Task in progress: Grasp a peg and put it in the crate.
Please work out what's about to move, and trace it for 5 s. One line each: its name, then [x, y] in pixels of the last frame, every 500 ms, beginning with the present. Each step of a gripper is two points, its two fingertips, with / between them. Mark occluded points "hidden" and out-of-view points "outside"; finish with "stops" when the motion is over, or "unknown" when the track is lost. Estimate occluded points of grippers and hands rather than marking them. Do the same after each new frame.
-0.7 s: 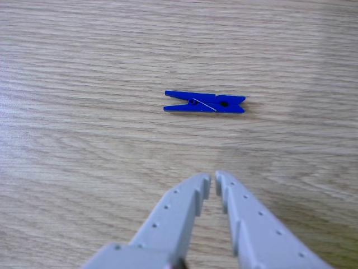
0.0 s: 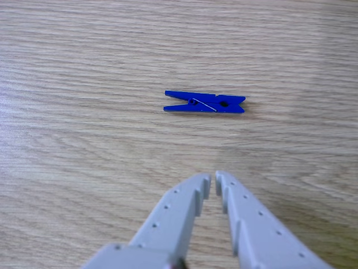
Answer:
blue clothes peg: [205, 103] [196, 69] [187, 36] [221, 112] [224, 166] [192, 172] [174, 165] [199, 169] [206, 170] stops
robot gripper: [209, 175]/[218, 173] [209, 175]/[218, 173] [209, 175]/[218, 173] [209, 176]/[218, 174] [185, 174]/[218, 174] [150, 171]/[218, 173] [152, 171]/[218, 173] [184, 172]/[219, 173] [192, 173]/[219, 172] stops

